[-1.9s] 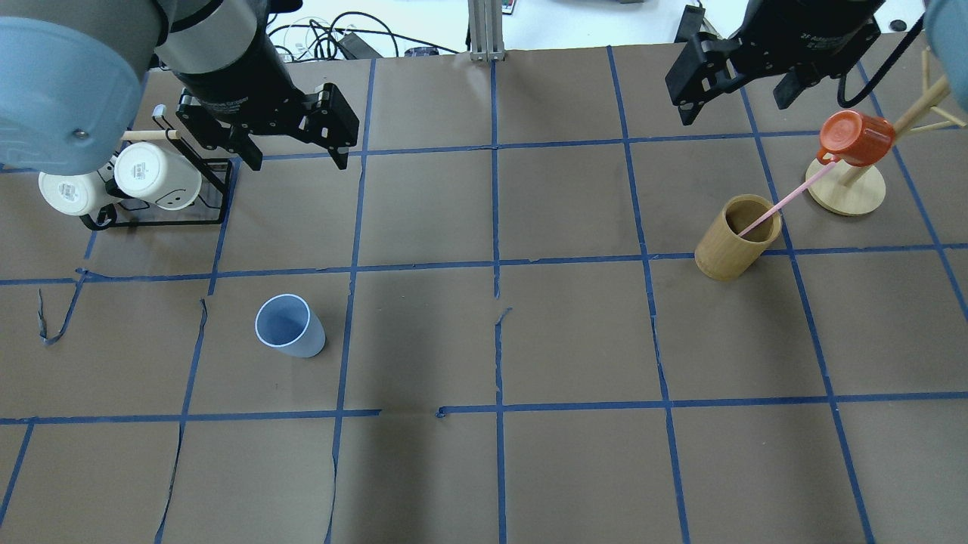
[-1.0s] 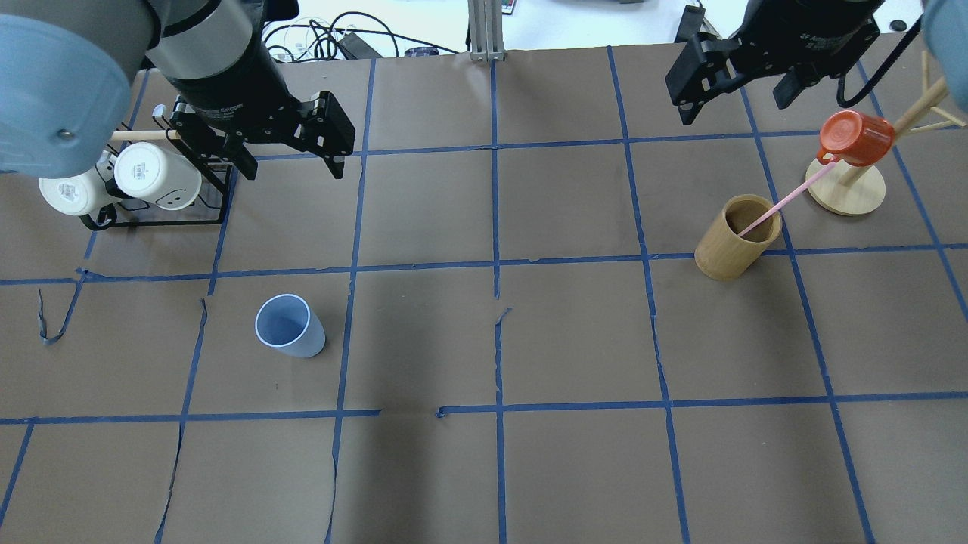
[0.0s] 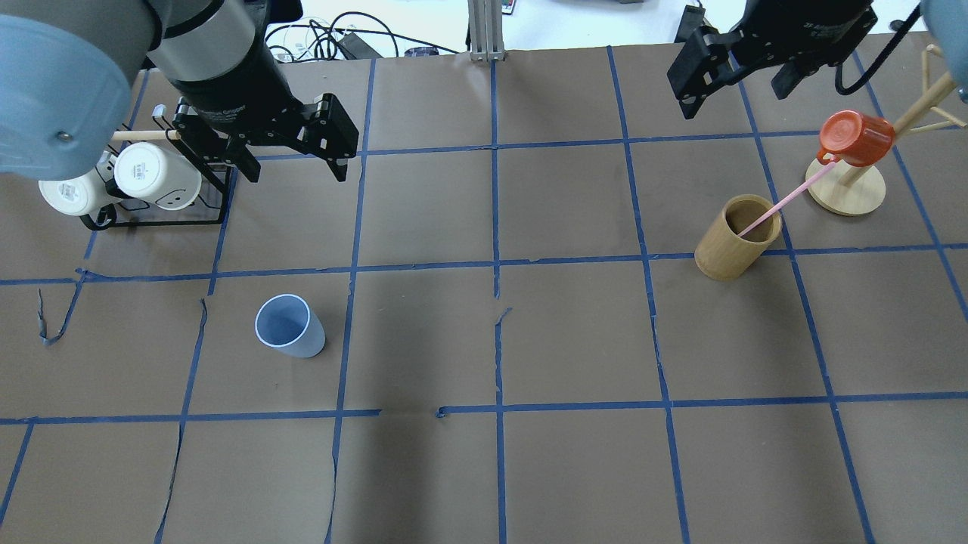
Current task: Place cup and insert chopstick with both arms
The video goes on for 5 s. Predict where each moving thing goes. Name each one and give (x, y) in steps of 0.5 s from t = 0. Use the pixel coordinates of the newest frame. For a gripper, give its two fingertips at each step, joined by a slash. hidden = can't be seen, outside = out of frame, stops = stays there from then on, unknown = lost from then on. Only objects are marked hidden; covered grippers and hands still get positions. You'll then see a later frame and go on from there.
light blue cup: (290, 326) (290, 326) (290, 326) (290, 326) (290, 326) (290, 326) (290, 326) (290, 328) (313, 294) (340, 254) (391, 220)
robot's left gripper: (259, 175)/(338, 173) (259, 176)/(339, 174) (257, 176)/(337, 175) (258, 178)/(338, 177) (267, 220)/(339, 218) (277, 279)/(341, 277) (281, 319)/(340, 322) (300, 327)/(326, 328) (310, 296)/(313, 296) (345, 243)/(347, 243) (424, 191)/(426, 190)
robot's right gripper: (688, 109)/(772, 92) (683, 97)/(765, 81) (697, 109)/(765, 79) (757, 123)/(791, 73) (821, 165)/(816, 111) (833, 199)/(798, 149) (830, 201)/(793, 153) (833, 211)/(803, 164) (818, 203)/(800, 172) (814, 199)/(801, 177) (806, 193)/(801, 183)

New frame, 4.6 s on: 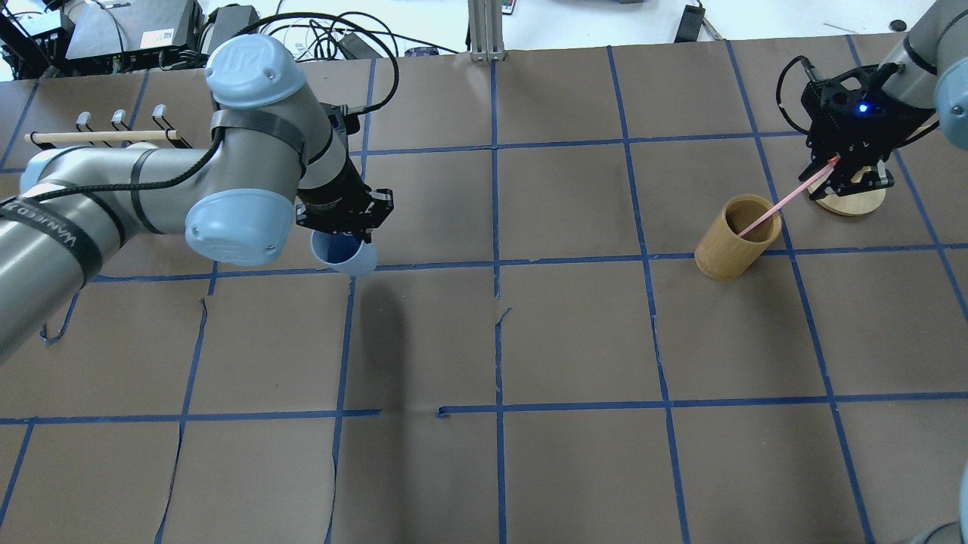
light blue cup: (343, 248) (399, 215) (455, 183) (480, 169) (490, 165) stops
pink chopstick: (780, 204) (777, 205) (773, 207) (774, 197) (762, 180) (712, 153) (663, 126) (601, 120) (520, 127) (512, 132) (505, 154)
robot's left gripper: (355, 236)/(357, 236) (434, 184)/(437, 184) (483, 162)/(485, 162) (493, 160)/(495, 160) (479, 124)/(515, 122) (422, 101)/(486, 94) (342, 152)/(415, 151) (262, 165)/(338, 161) (240, 175)/(318, 169) stops
robot's right gripper: (814, 199)/(802, 178) (805, 193)/(800, 183) (804, 189)/(801, 183) (810, 177)/(808, 172) (850, 138)/(847, 132) (837, 96)/(836, 90) (697, 94)/(698, 89) (614, 105)/(617, 100) (548, 109)/(552, 104) (532, 119)/(536, 115) (528, 138)/(531, 134)

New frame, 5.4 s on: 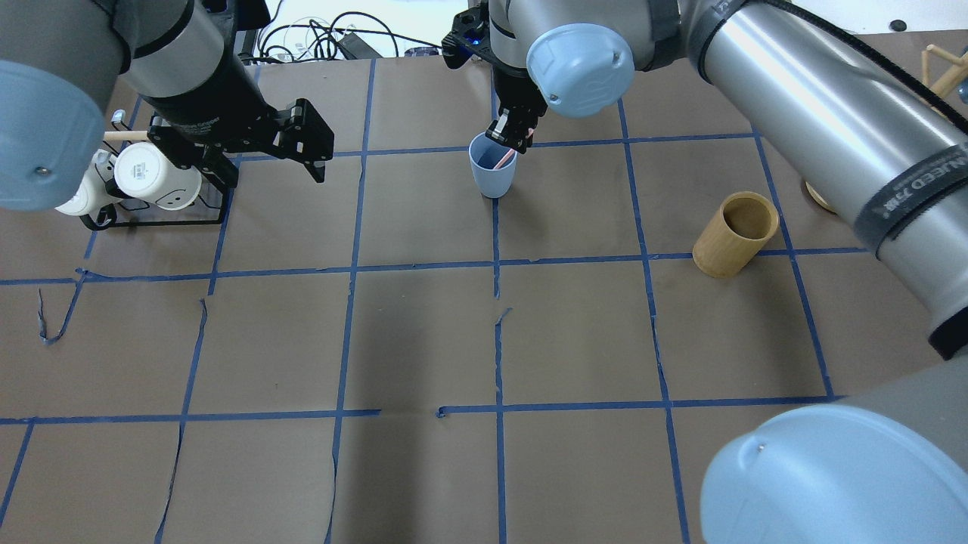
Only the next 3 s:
robot's right gripper: (520, 148)/(524, 144) (514, 147)/(518, 143) (504, 152)/(521, 138) (495, 125)/(544, 93) (625, 83)/(690, 61) (691, 118)/(770, 96) (694, 121)/(778, 106)

